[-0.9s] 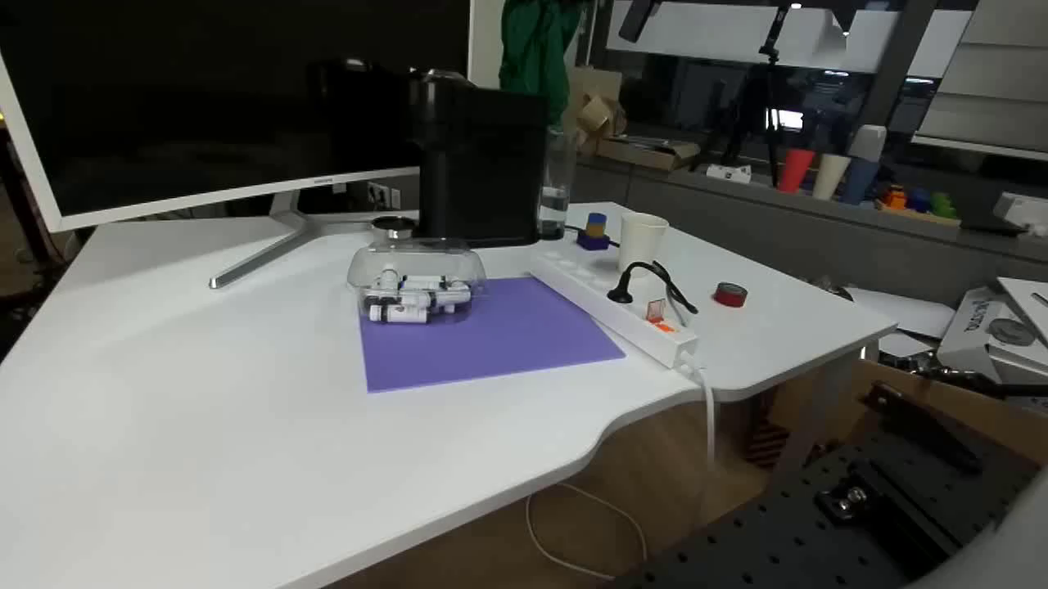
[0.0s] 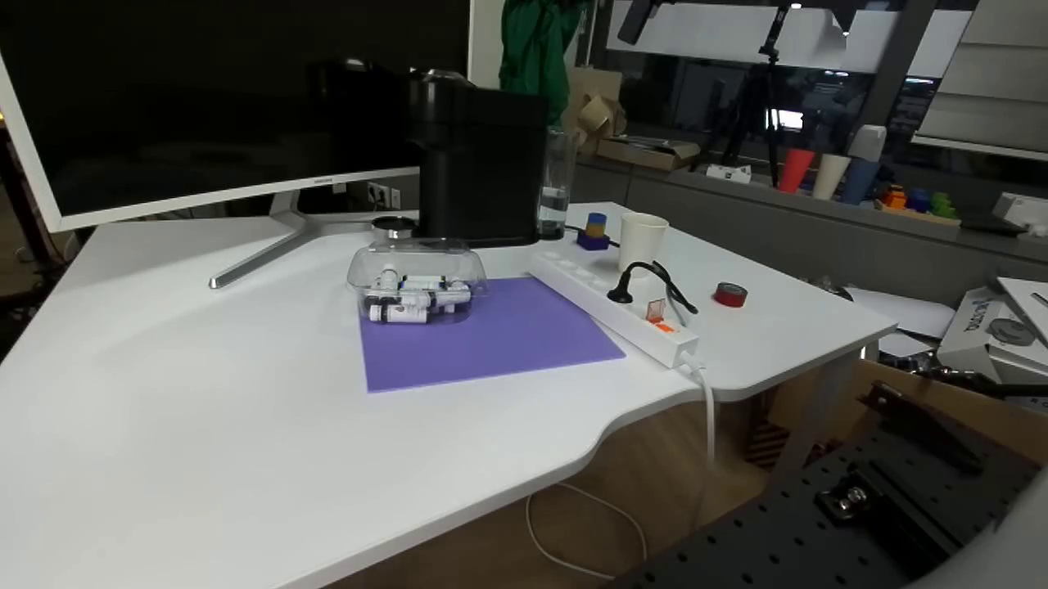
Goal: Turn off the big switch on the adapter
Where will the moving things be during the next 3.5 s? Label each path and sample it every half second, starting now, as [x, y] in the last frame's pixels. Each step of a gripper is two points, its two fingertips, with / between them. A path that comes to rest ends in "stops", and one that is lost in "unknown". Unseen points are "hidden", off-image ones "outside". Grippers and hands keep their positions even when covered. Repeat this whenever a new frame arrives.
black two-finger robot gripper: [627, 39]/[725, 10] [590, 136]/[653, 135] [621, 230]/[657, 226] [648, 274]/[660, 274] [656, 284]/[662, 286] [664, 300]/[671, 302] [670, 315]/[677, 317] [662, 322]/[669, 324]

